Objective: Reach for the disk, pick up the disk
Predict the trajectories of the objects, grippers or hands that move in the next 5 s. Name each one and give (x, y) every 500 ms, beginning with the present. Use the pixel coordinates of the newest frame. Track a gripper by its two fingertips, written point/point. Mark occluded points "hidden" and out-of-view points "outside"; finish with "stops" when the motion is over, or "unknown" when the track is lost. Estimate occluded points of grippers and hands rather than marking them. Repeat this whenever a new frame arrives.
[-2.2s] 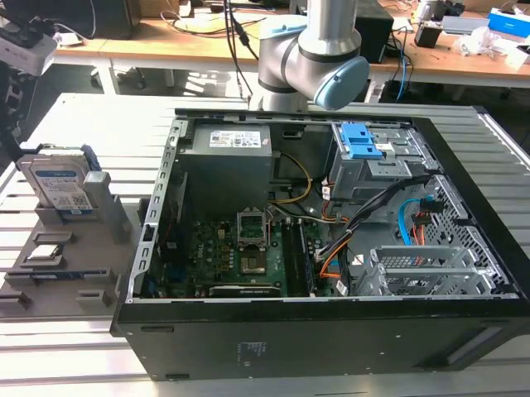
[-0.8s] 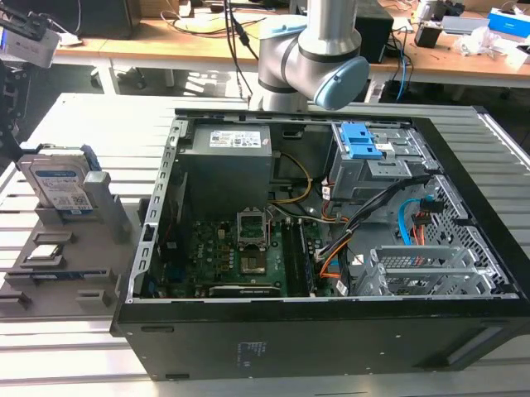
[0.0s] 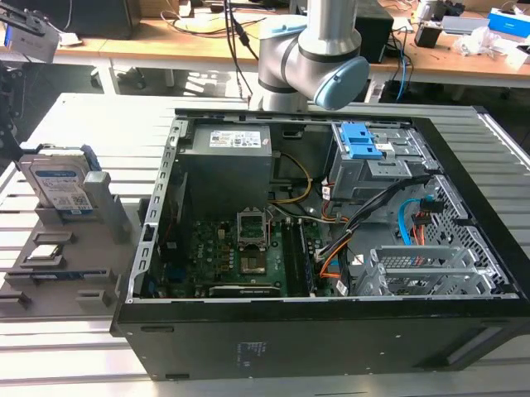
gripper: (9, 156)/(9, 156) (9, 156)/(9, 156) (9, 156)/(9, 157) (9, 156)/(9, 157) (9, 156)/(9, 157) (12, 152)/(5, 161) (16, 147)/(1, 165) (17, 144)/outside (21, 138)/(4, 159) (26, 131)/(10, 152) (28, 129)/(12, 149)

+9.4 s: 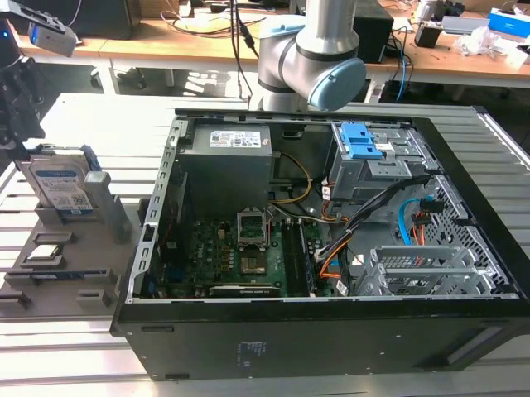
gripper: (34, 137)/(19, 157) (35, 140)/(20, 160) (36, 142)/(22, 162) (38, 139)/(24, 159) (39, 138)/(26, 157) (37, 140)/(25, 159) (37, 144)/(25, 163) (41, 150)/(29, 170) (42, 154)/(30, 174) (44, 158)/(32, 178) (45, 160)/(33, 180)

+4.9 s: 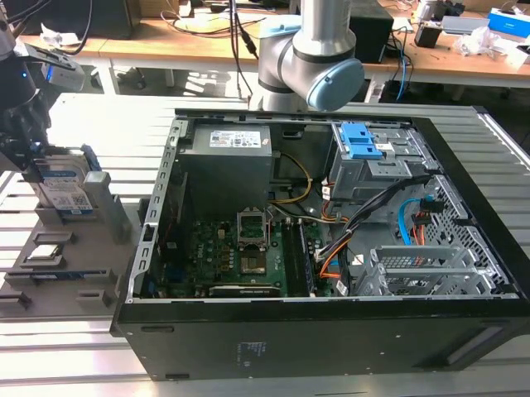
hard disk drive: (63, 182) (63, 182) (63, 182) (63, 182) (63, 181) (62, 180) (62, 180) (61, 177) (60, 174) (58, 170) (56, 166)
gripper: (45, 160)/(33, 180) (45, 160)/(33, 180) (43, 165)/(36, 177) (43, 165)/(36, 177) (43, 165)/(36, 177) (43, 165)/(36, 177) (41, 162)/(34, 174) (39, 159)/(32, 171) (37, 156)/(30, 168) (35, 152)/(28, 164) (33, 147)/(25, 159)

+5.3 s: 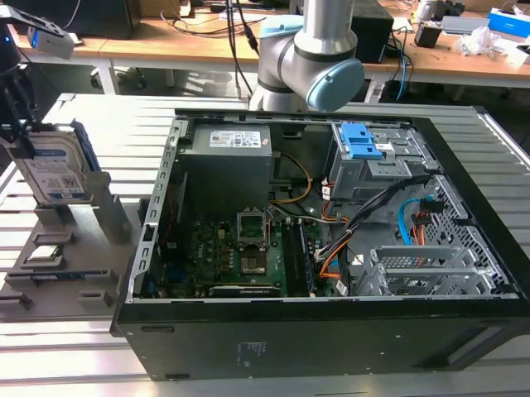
hard disk drive: (55, 164) (54, 160) (52, 156) (51, 154) (50, 150) (48, 146) (47, 141) (45, 137) (44, 133) (42, 128) (40, 123)
gripper: (31, 144)/(23, 156) (28, 140)/(20, 152) (26, 135)/(18, 147) (24, 132)/(16, 144) (22, 128)/(13, 140) (19, 123)/(10, 135) (17, 119)/(8, 131) (15, 115)/(6, 127) (12, 110)/(3, 122) (9, 106)/outside (7, 100)/outside

